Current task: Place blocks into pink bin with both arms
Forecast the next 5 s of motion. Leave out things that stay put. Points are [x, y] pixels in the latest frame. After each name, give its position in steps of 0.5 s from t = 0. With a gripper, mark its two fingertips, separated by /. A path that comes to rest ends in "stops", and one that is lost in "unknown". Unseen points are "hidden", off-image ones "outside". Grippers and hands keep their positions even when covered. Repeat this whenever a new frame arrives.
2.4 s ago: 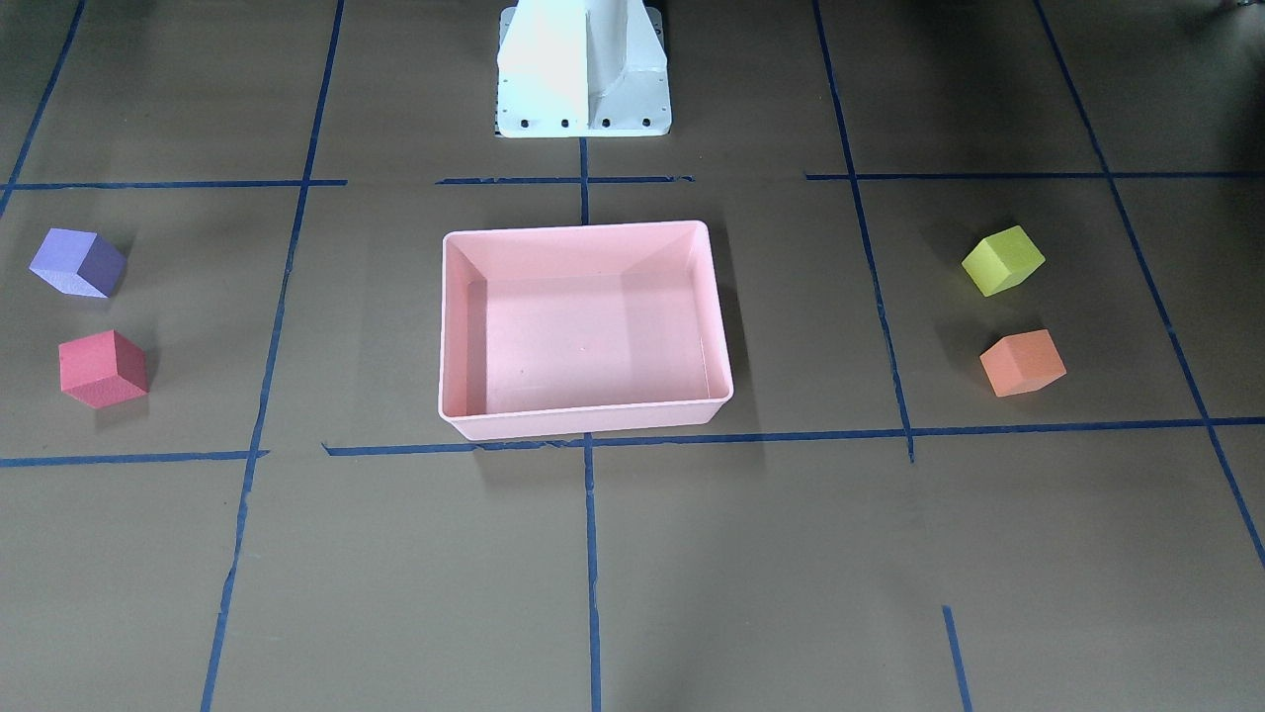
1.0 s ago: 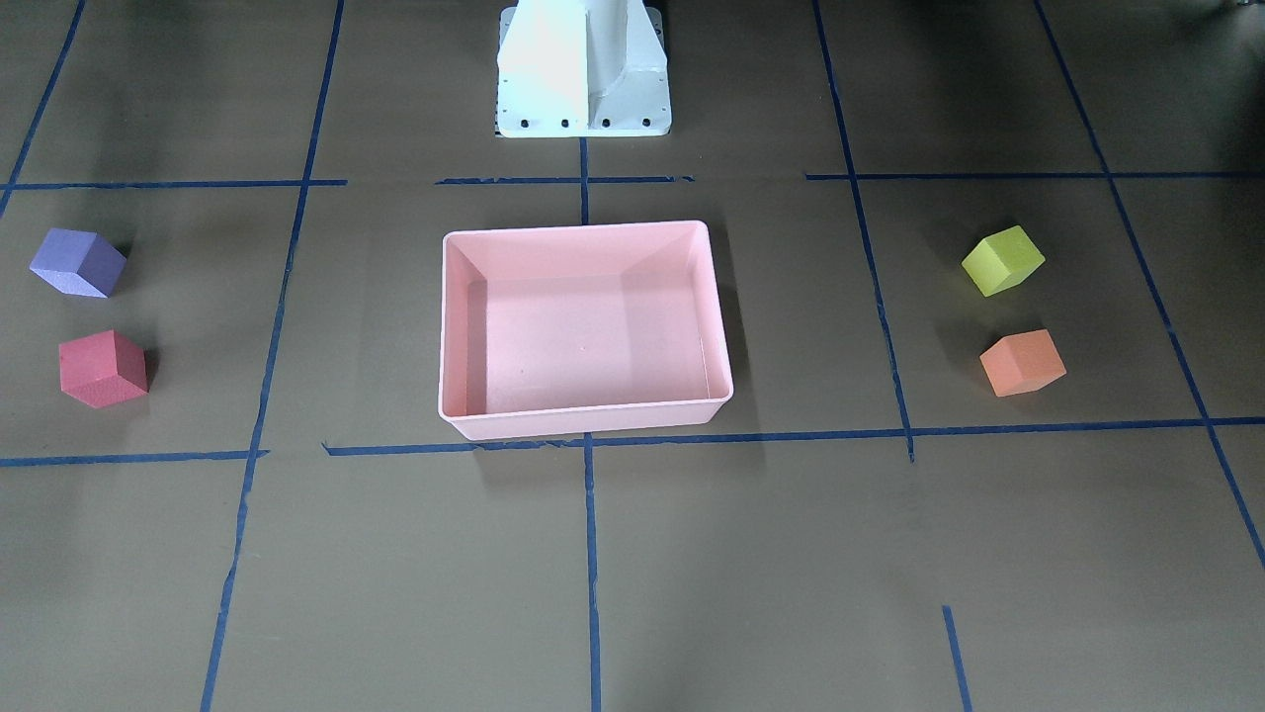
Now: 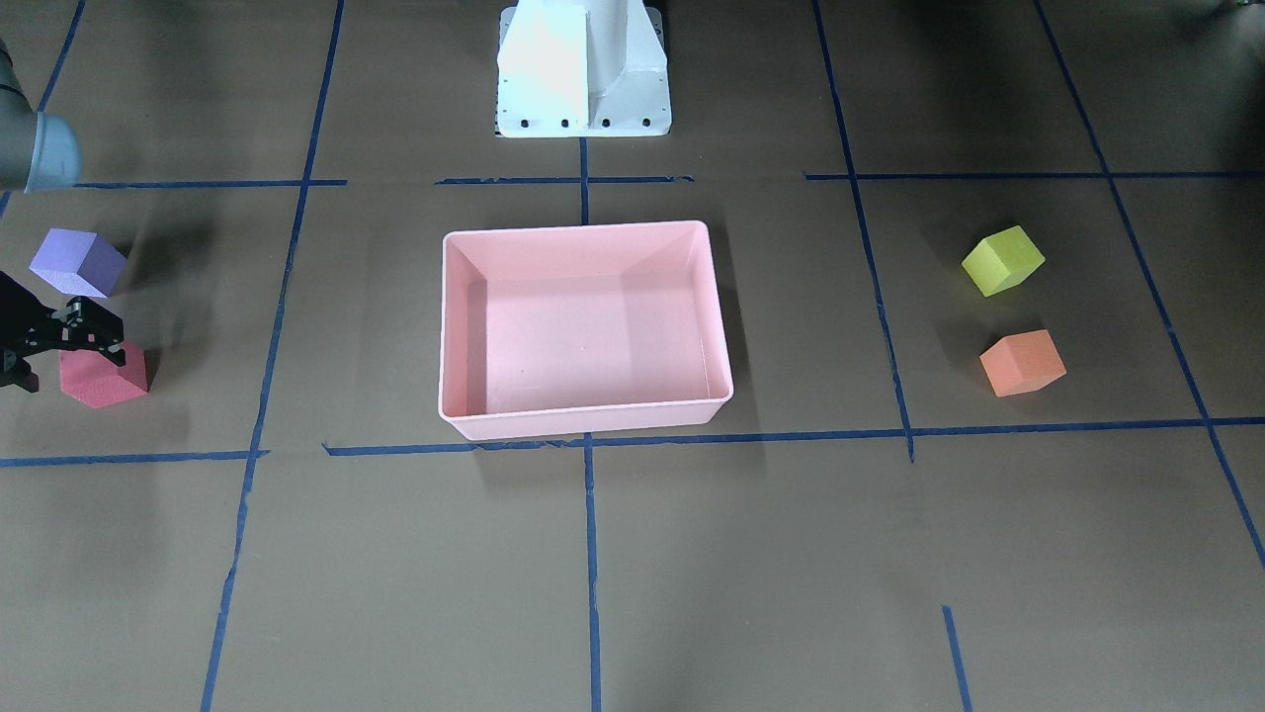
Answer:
red block: [103, 368] [107, 366] [111, 365] [208, 332] [369, 280] [479, 293] [565, 312] stops
robot's left gripper: outside outside outside outside outside outside [1207, 355]/[1133, 337] [1119, 358]/[1052, 356] [1082, 352]/[1019, 356] [1049, 353]/[988, 358] [1031, 364]/[977, 368]
robot's right gripper: [122, 361]/[43, 385] [131, 361]/[55, 386] [135, 361]/[80, 380] [181, 322]/[128, 336] [389, 272]/[338, 277] [548, 256]/[499, 254] [577, 247]/[501, 242] [505, 252]/[420, 254] [413, 273]/[322, 281] [371, 280]/[278, 292] [361, 282]/[267, 294]

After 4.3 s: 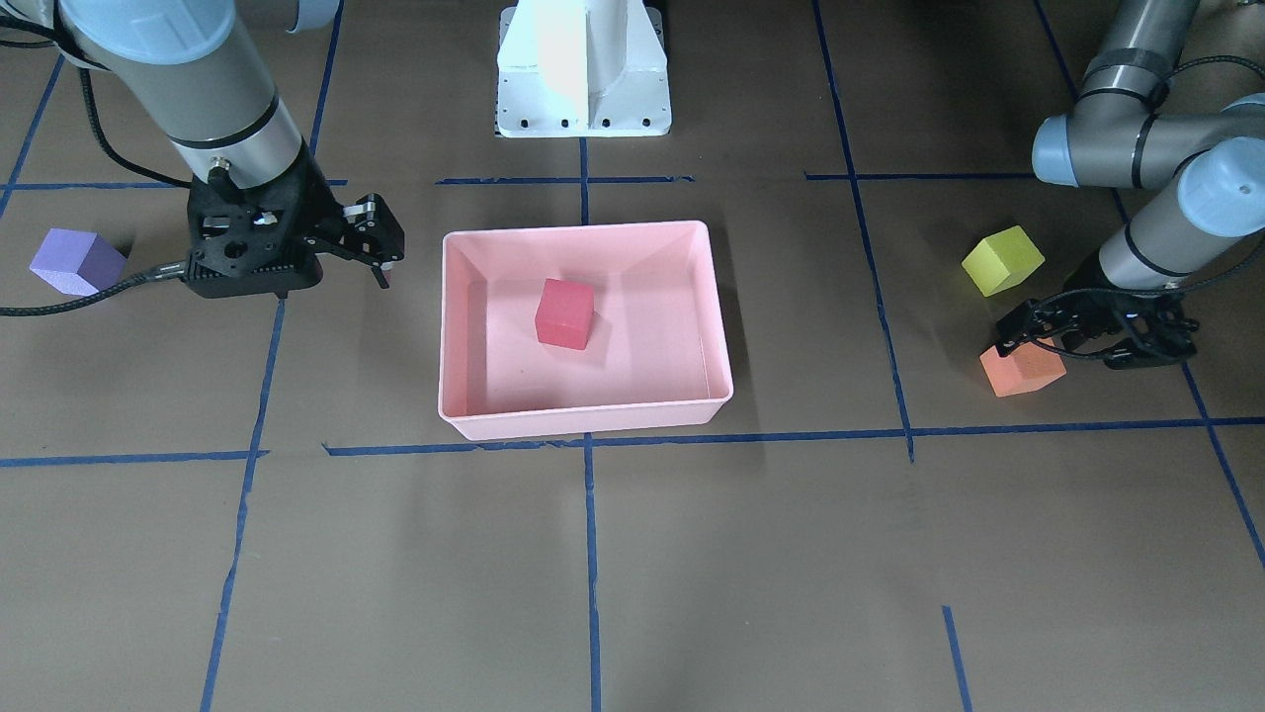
orange block: [1022, 362] [1014, 364] [981, 363] [886, 353] [791, 343] [728, 338] [671, 333] [660, 332] stops
robot's left gripper: [1060, 349]/[999, 355] [1039, 361]/[978, 366] [1016, 369]/[977, 371] [971, 372]/[927, 375] [820, 345]/[773, 353] [707, 308]/[651, 316] [705, 295]/[630, 305] stops
robot's right gripper: [383, 278]/[291, 289] [363, 282]/[270, 294] [344, 283]/[251, 296] [249, 280]/[153, 300] [104, 268]/[7, 296] [34, 234]/outside [23, 242]/outside [81, 263]/[9, 266] [102, 259]/[31, 261] [101, 257]/[31, 258] [111, 263]/[54, 264]

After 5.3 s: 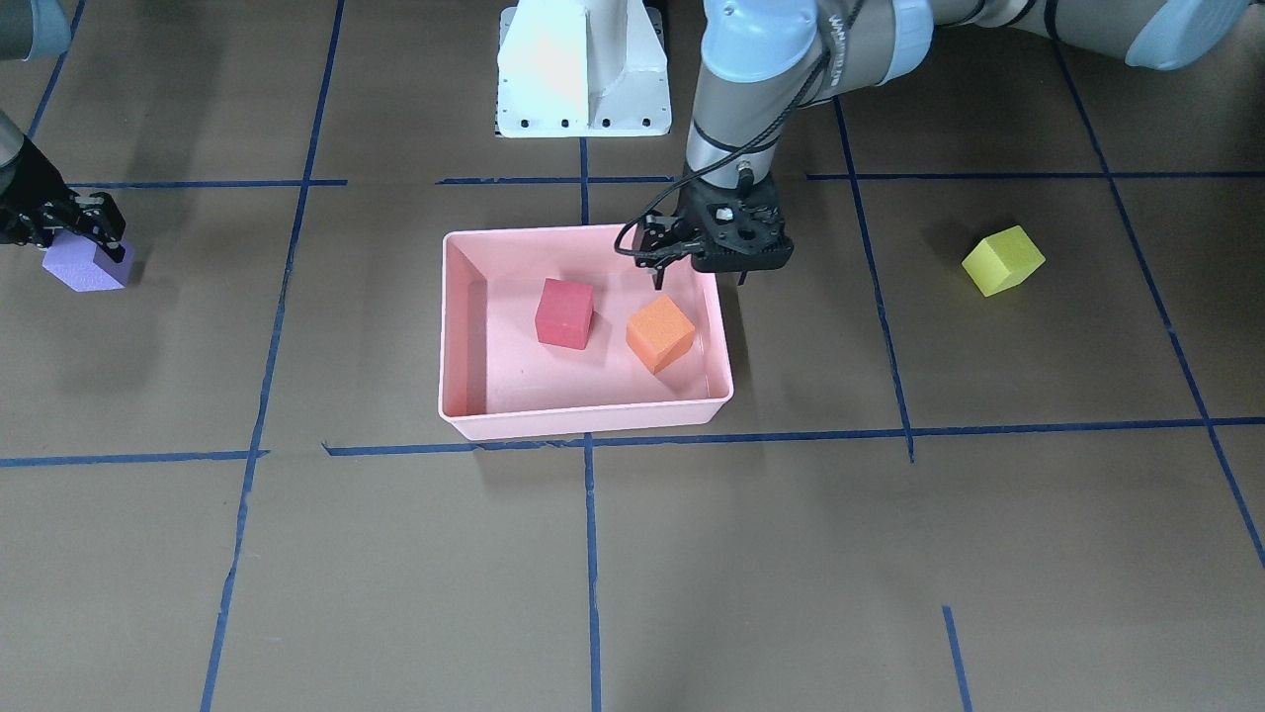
purple block: [87, 259] [188, 257] [288, 255] [407, 293] [501, 324] [507, 324] stops
yellow block: [1002, 259] [1002, 259] [1002, 259] [1002, 259] [1002, 259] [1002, 259] [1002, 259] [1002, 259] [1001, 259] [985, 259] [957, 258]
robot's left gripper: [732, 287]/[658, 292] [851, 269]/[772, 261] [1005, 247]/[924, 234] [1076, 231]/[999, 218] [1095, 239]/[1027, 236] [1085, 248]/[1028, 258] [1042, 246]/[991, 261] [1033, 249]/[982, 265] [1009, 258]/[958, 273] [985, 255]/[950, 263] [956, 254]/[922, 260]
robot's right gripper: [121, 259]/[76, 261] [184, 254]/[138, 258] [319, 256]/[269, 257] [458, 248]/[407, 245] [520, 258]/[441, 250] [517, 259]/[435, 252] [504, 259]/[423, 253] [493, 258]/[411, 252] [481, 258]/[399, 252] [480, 257]/[399, 250] [446, 248]/[362, 246]

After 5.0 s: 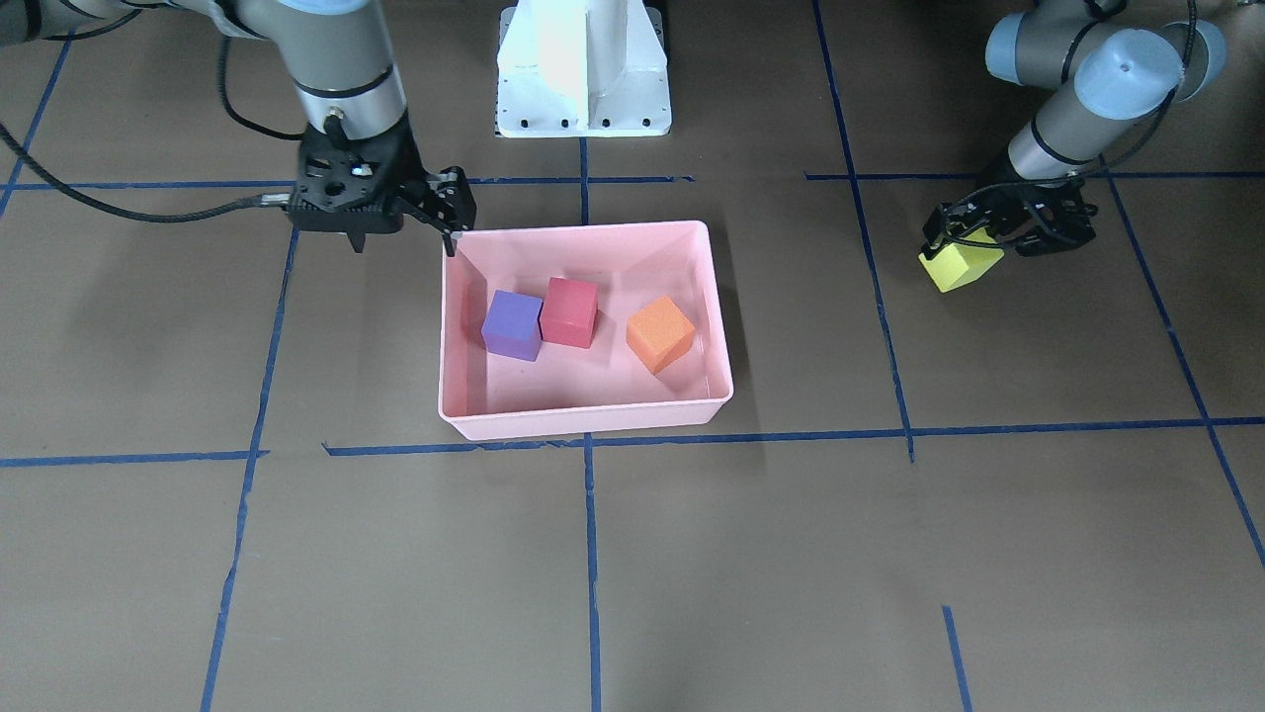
yellow block: [961, 257] [851, 287] [741, 316] [631, 345] [577, 371] stops
robot's left gripper: [958, 254]/[924, 259] [867, 281]/[831, 286] [747, 289]/[703, 295] [646, 321]/[589, 332] [706, 306]/[627, 311] [910, 329]/[828, 318] [1208, 331]/[1119, 309] outside/[1250, 240] outside outside outside
robot's right gripper: [448, 249]/[365, 246] [317, 264]/[224, 273] [95, 269]/outside outside outside outside stops

